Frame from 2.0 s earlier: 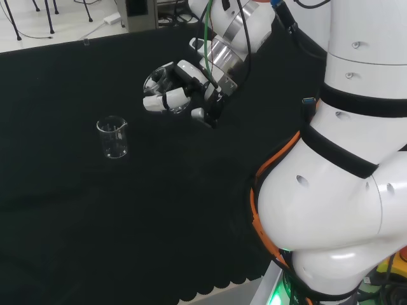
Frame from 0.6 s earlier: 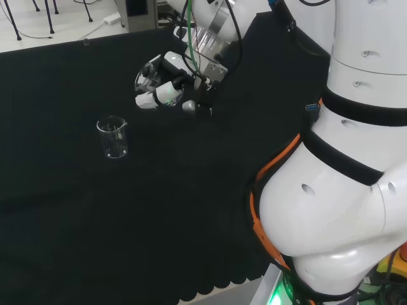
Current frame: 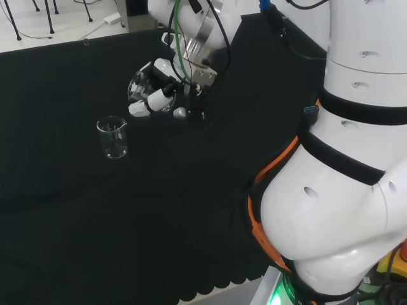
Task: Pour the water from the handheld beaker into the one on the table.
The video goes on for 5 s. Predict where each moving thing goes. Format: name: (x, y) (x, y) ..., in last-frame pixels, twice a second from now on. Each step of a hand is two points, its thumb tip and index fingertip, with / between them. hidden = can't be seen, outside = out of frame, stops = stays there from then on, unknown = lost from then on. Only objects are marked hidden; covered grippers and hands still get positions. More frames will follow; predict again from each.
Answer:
clear glass beaker: (151, 92) (146, 95) (140, 96) (136, 96) (132, 95) (130, 95) (132, 96) (132, 97) stops
white robot hand: (132, 110)/(134, 88) (127, 113)/(130, 91) (122, 115)/(125, 93) (119, 116)/(122, 93) (116, 117)/(118, 93) (114, 117)/(117, 93) (118, 118)/(120, 94) (119, 119)/(120, 95) (120, 121)/(120, 97) stops

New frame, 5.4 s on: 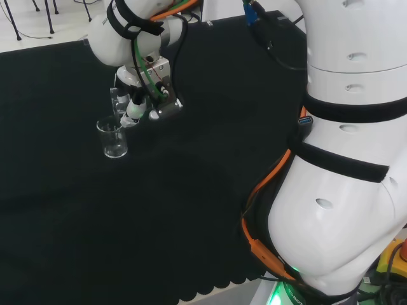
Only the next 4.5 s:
clear glass beaker: (131, 99) (129, 100) (128, 101) (126, 101) (123, 102) (120, 102) (123, 101) (128, 99) (133, 94) (142, 88)
white robot hand: (123, 123)/(121, 99) (123, 124)/(120, 100) (122, 125)/(118, 101) (122, 125)/(117, 102) (120, 127)/(114, 104) (118, 127)/(112, 105) (118, 126)/(114, 103) (118, 123)/(117, 99) (117, 116)/(120, 92) (122, 107)/(127, 85)

